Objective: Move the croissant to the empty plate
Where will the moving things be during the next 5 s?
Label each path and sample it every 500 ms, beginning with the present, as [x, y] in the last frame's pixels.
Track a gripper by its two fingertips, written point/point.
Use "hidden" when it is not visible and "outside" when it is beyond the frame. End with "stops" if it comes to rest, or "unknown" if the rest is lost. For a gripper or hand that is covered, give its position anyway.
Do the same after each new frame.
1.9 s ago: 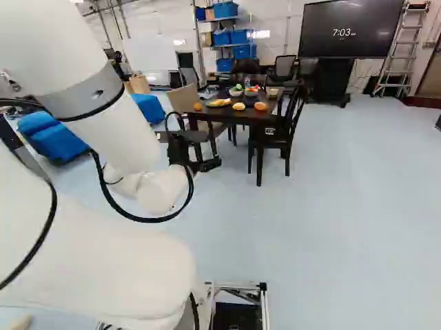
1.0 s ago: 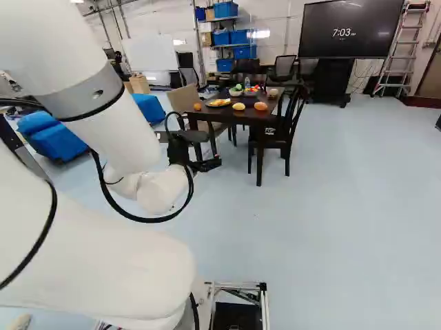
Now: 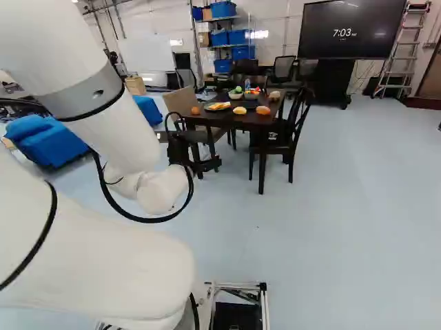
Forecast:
golden-brown croissant: [196, 111] [193, 115] [181, 121] [168, 129] hidden hidden hidden hidden hidden hidden hidden

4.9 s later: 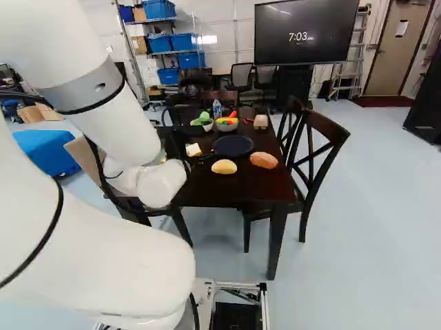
black two-finger gripper: [177, 154]/[216, 153] [170, 150]/[209, 148] [162, 147]/[201, 145] [154, 148]/[194, 144] [146, 148]/[187, 144] [138, 148]/[178, 143] [129, 149]/[169, 144] [121, 155]/[161, 148] [117, 162]/[157, 152] [115, 168]/[154, 156] [113, 172]/[151, 162]

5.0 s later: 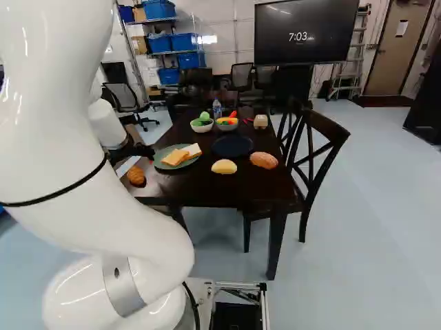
golden-brown croissant: [136, 175] [136, 175] [136, 175] [136, 175] [136, 175] [136, 175] [136, 175] [136, 175] [136, 175] [135, 169] [136, 162]
black two-finger gripper: [113, 172]/[151, 162] [113, 174]/[150, 164] [114, 175]/[151, 165] [115, 176]/[152, 166] [116, 177]/[152, 167] [117, 177]/[151, 168] [122, 177]/[146, 170] [125, 177]/[144, 172] [125, 177]/[143, 172] [125, 171]/[144, 166] [125, 164]/[145, 158]

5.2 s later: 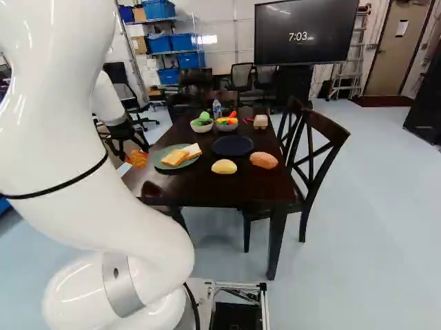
golden-brown croissant: [137, 159] [143, 151] [152, 143] [165, 139] [177, 135] [189, 133] [200, 133] [211, 131] [221, 129] [227, 129] [229, 133]
black two-finger gripper: [127, 160]/[146, 155] [132, 152]/[152, 146] [142, 144]/[161, 140] [154, 139]/[174, 135] [167, 135]/[185, 132] [180, 133]/[196, 129] [191, 132]/[207, 128] [203, 131]/[219, 127] [214, 128]/[229, 125] [220, 129]/[235, 126] [223, 132]/[237, 130]

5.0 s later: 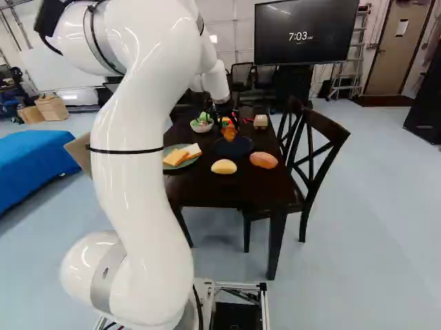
golden-brown croissant: [229, 133] [230, 139] [230, 143] stops
black two-finger gripper: [223, 132]/[237, 130] [223, 138]/[237, 136] [221, 141]/[239, 140] [217, 139]/[242, 139] [215, 135]/[243, 135] [211, 130]/[239, 130] [206, 126]/[235, 126] [203, 124]/[232, 122] [201, 124]/[231, 121] [199, 127]/[230, 123] [197, 130]/[229, 127]

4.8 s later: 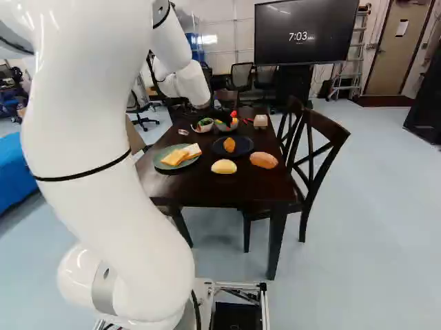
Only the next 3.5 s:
black two-finger gripper: [198, 129]/[230, 125] [195, 133]/[227, 131] [191, 140]/[225, 138] [186, 146]/[222, 145] [183, 152]/[220, 151] [181, 156]/[219, 155] stops

